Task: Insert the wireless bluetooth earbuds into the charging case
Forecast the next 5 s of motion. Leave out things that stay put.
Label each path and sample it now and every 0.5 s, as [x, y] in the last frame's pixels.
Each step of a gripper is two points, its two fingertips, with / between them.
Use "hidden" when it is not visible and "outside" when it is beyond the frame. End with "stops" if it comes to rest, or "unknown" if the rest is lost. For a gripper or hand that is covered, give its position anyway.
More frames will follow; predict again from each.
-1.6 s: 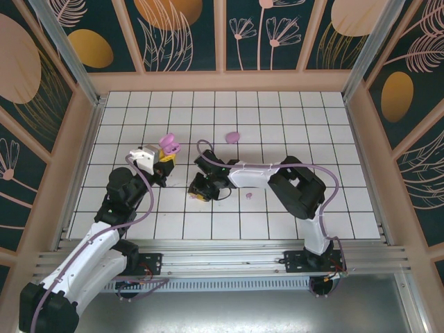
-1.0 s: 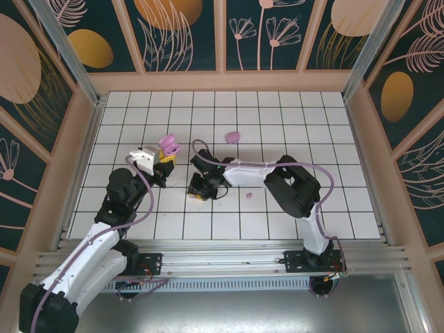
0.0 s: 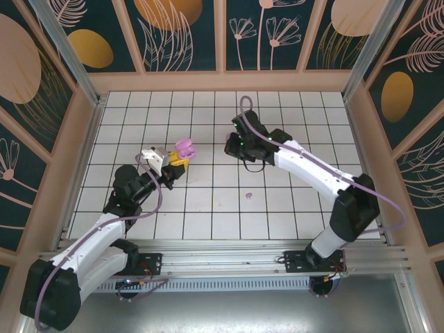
purple charging case: [185, 148] [205, 144] [222, 141] [224, 142] [224, 142] [223, 141] [222, 140] [219, 141] [211, 148] [209, 152] [207, 155]
purple earbud: hidden hidden [232, 142] hidden hidden hidden hidden [222, 145] [215, 152] [213, 155] [212, 158]
robot's left gripper: [182, 155]/[185, 158] [207, 147]/[210, 150] [217, 146]/[219, 150] [220, 146]/[223, 151] [220, 147]/[223, 151] [220, 148]/[223, 152] [219, 148]/[222, 152] [212, 146]/[216, 150] [206, 154]/[210, 157] [203, 160]/[206, 164] [202, 162]/[205, 165]
robot's right gripper: [229, 149]/[232, 150] [237, 143]/[240, 144] [233, 146]/[236, 146] [226, 147]/[229, 147] [224, 146]/[227, 147] [222, 145]/[226, 146] [218, 145]/[226, 145] [242, 144]/[249, 146] [256, 186]/[261, 189] [247, 194]/[252, 196] [242, 192]/[249, 194]

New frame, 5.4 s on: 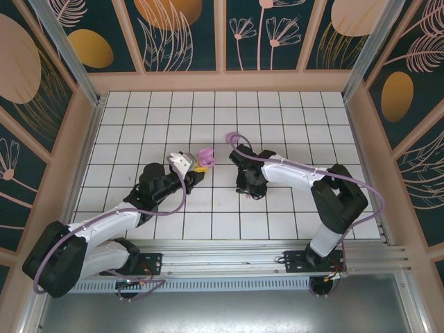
purple charging case: [206, 157] [206, 158] [206, 159] [206, 159] [209, 158] [214, 160] [221, 164] [224, 165] [225, 161] stops
purple earbud: [210, 161] [210, 162] [210, 162] [210, 162] [213, 162] [219, 164] [224, 169] [226, 170] hidden hidden hidden
purple earbud: [249, 196] [249, 196] [249, 196] [248, 196] hidden hidden [219, 161] [221, 163] stops
robot's left gripper: [202, 163]/[205, 167] [202, 164]/[205, 167] [202, 164]/[205, 167] [202, 164]/[205, 167] [204, 163]/[207, 167] [209, 165]/[212, 169] [215, 168]/[217, 173] [219, 168]/[220, 173] [221, 165]/[222, 170] stops
robot's right gripper: [243, 191]/[251, 193] [243, 193]/[251, 195] [244, 195]/[252, 197] [247, 196]/[252, 197] [245, 184]/[249, 185] [240, 159]/[243, 159] [220, 156]/[222, 155] [222, 160]/[224, 159] [225, 160]/[227, 158] [227, 163]/[229, 161] [230, 165]/[233, 163]

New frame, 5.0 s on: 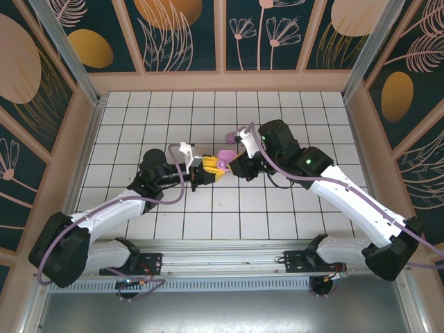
robot's left gripper: [222, 164]/[223, 169] [222, 164]/[223, 169] [222, 164]/[223, 168] [222, 163]/[223, 167] [222, 163]/[223, 168] [221, 162]/[222, 167] [220, 162]/[221, 167] [217, 159]/[219, 164] [216, 158]/[218, 162] [218, 158]/[219, 163] [216, 154]/[220, 166]
robot's right gripper: [230, 165]/[232, 163] [227, 167]/[232, 162] [227, 166]/[233, 161] [228, 163]/[236, 158] [233, 152]/[239, 148] [228, 143]/[231, 141] [234, 161]/[238, 160] [232, 159]/[240, 160] [228, 156]/[233, 160] [225, 155]/[227, 159] [226, 156]/[227, 158]

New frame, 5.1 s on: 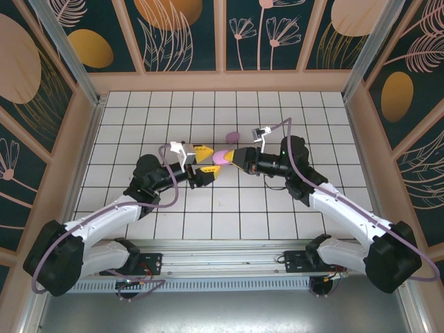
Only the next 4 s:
purple charging case: [222, 157] [233, 175] [228, 185] [222, 181] stops
robot's left gripper: [213, 152]/[220, 167] [188, 148]/[205, 162] [179, 154]/[198, 164] [176, 158]/[195, 167] [162, 149]/[186, 157] [129, 149]/[153, 146] [124, 155]/[149, 152] [118, 153]/[143, 149] [118, 153]/[143, 149]
robot's right gripper: [227, 156]/[228, 158] [238, 174]/[240, 176] [230, 181]/[233, 184] [222, 176]/[229, 180] [236, 152]/[251, 155] [299, 139]/[322, 148] [312, 151]/[334, 161] [304, 147]/[327, 152] [299, 149]/[321, 151]

